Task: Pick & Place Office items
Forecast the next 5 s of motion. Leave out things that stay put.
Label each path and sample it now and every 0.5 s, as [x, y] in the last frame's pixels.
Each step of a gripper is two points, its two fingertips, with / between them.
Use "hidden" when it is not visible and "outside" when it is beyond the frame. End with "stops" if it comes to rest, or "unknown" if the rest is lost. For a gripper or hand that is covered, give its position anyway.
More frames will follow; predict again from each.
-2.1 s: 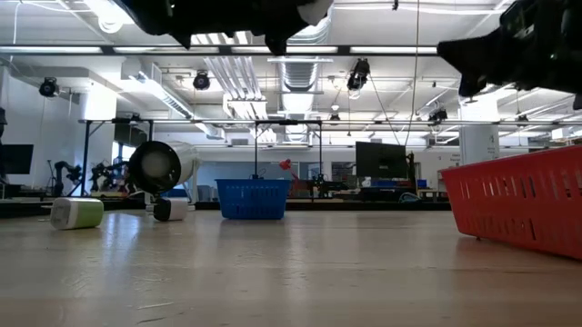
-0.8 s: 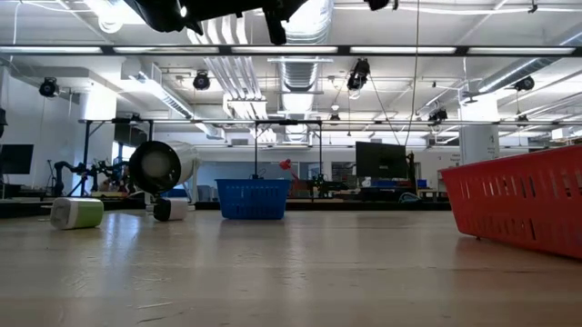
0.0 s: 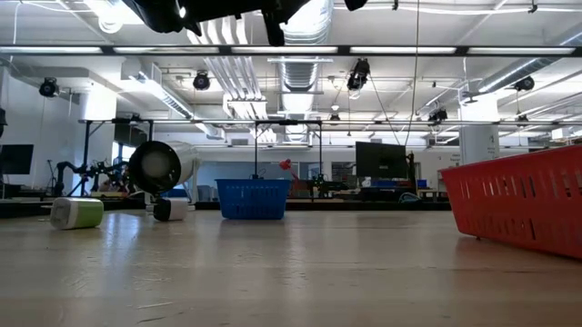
white charger block: hidden hidden hidden hidden hidden hidden [485, 15] [482, 7] [479, 1] hidden [533, 22]
left gripper: [313, 0]/[306, 2] [317, 0]/[313, 2] [290, 0]/[292, 6] [224, 8]/[226, 20] [186, 29]/[176, 39] [188, 48]/[177, 56] [190, 70]/[179, 75] stops
right gripper: outside outside outside outside outside [505, 0]/[488, 0] [503, 1]/[482, 25] [501, 1]/[481, 17] [500, 0]/[481, 5] outside [559, 0]/[522, 22]

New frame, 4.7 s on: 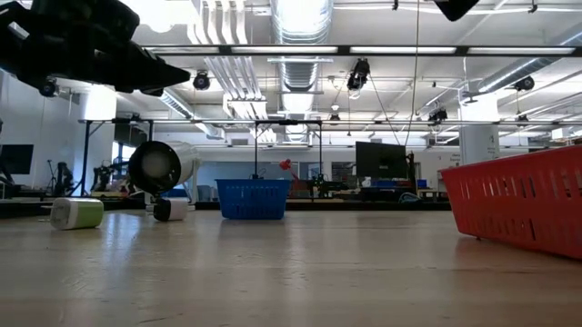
white charger block: hidden [533, 22] [579, 98] hidden [568, 153] hidden hidden hidden hidden hidden hidden
left gripper: [190, 74]/[179, 79] [190, 74]/[179, 79] [190, 75]/[179, 80] [190, 75]/[179, 80] [190, 75]/[179, 80] [190, 75]/[179, 80] [190, 77]/[179, 82] [189, 80]/[177, 85] [188, 84]/[176, 88] stops
right gripper: outside [559, 0]/[522, 22] [580, 91]/[578, 102] [580, 121]/[580, 127] [580, 134]/[580, 137] outside outside outside [448, 0]/[437, 6] [460, 0]/[449, 5] [449, 29]/[456, 39]

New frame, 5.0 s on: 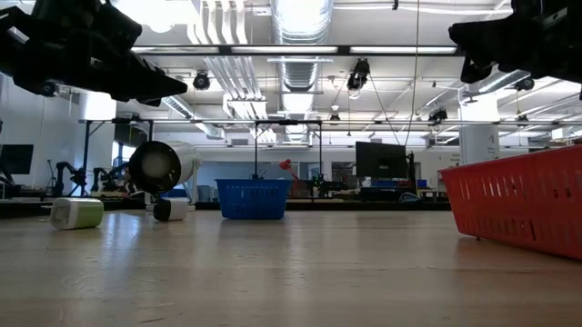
left gripper: [187, 87]/[176, 91] [179, 39]/[170, 44] outside outside outside outside outside outside outside outside outside
right gripper: [449, 29]/[456, 39] [449, 25]/[456, 35] [450, 20]/[455, 30] [452, 14]/[454, 24] [453, 10]/[453, 20] [453, 7]/[454, 17] [453, 5]/[454, 15] [453, 5]/[454, 15] [452, 8]/[453, 18] [448, 13]/[450, 23] [447, 13]/[450, 23]

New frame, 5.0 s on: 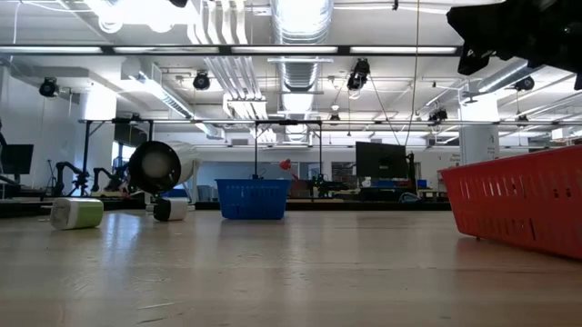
flat black rectangular device: hidden [171, 5] [144, 18] [138, 41] [143, 63] [158, 62] [193, 38] [244, 76] [256, 145] [254, 177] hidden
left gripper: outside [169, 0]/[170, 15] [140, 13]/[147, 27] [133, 38]/[144, 47] [138, 61]/[152, 66] [154, 60]/[166, 64] [192, 34]/[196, 40] [244, 73]/[243, 78] [257, 143]/[254, 146] [252, 176]/[255, 176] [246, 169]/[251, 166]
right gripper: [447, 13]/[450, 23] [446, 7]/[447, 17] [432, 29]/[437, 38] [428, 36]/[434, 44] [428, 37]/[434, 45] [427, 37]/[434, 46] [427, 38]/[434, 46] stops

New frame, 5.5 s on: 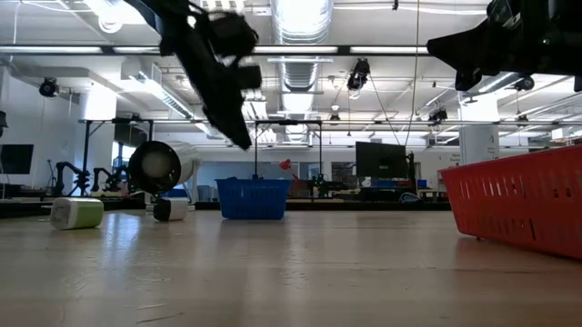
left gripper: [246, 149]/[250, 144] [228, 49]/[220, 53] [183, 41]/[173, 47] [171, 77]/[161, 82] [165, 94]/[156, 98] [165, 103]/[155, 106] [165, 103]/[155, 106] [152, 113]/[167, 114] [153, 149]/[173, 151] [159, 191]/[174, 190] [164, 220]/[173, 212]
right gripper: [426, 43]/[434, 50] [426, 43]/[434, 50] [426, 41]/[434, 49] [425, 47]/[432, 54] [425, 52]/[432, 59] [426, 53]/[433, 60] [426, 53]/[433, 60] [426, 53]/[433, 60] [425, 56]/[432, 62] stops

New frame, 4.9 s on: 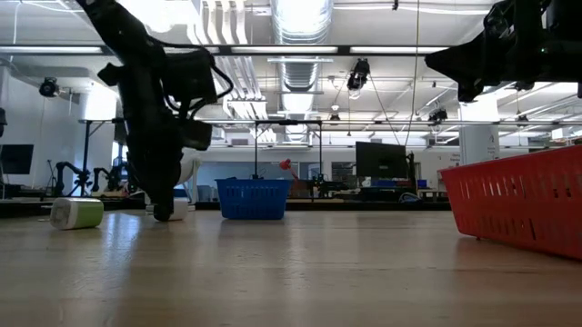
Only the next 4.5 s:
black and white charger: [170, 209] [174, 208] [183, 150] [176, 76] [148, 32] [125, 65] [121, 69] [124, 60] [144, 28] [194, 6]
left gripper: [163, 220]/[173, 212] [167, 219]/[176, 215] [179, 162]/[186, 157] [175, 85]/[181, 87] [150, 36]/[157, 47] [130, 70]/[135, 80] [126, 74]/[133, 83] [126, 61]/[136, 74] [144, 26]/[156, 43] [198, 4]/[208, 14]
right gripper: [425, 59]/[432, 65] [425, 59]/[432, 65] [425, 59]/[432, 65] [425, 59]/[432, 65] [425, 60]/[432, 66] [425, 62]/[432, 68] [426, 64]/[433, 71] [430, 58]/[436, 64] [432, 48]/[436, 55] [423, 36]/[428, 44]

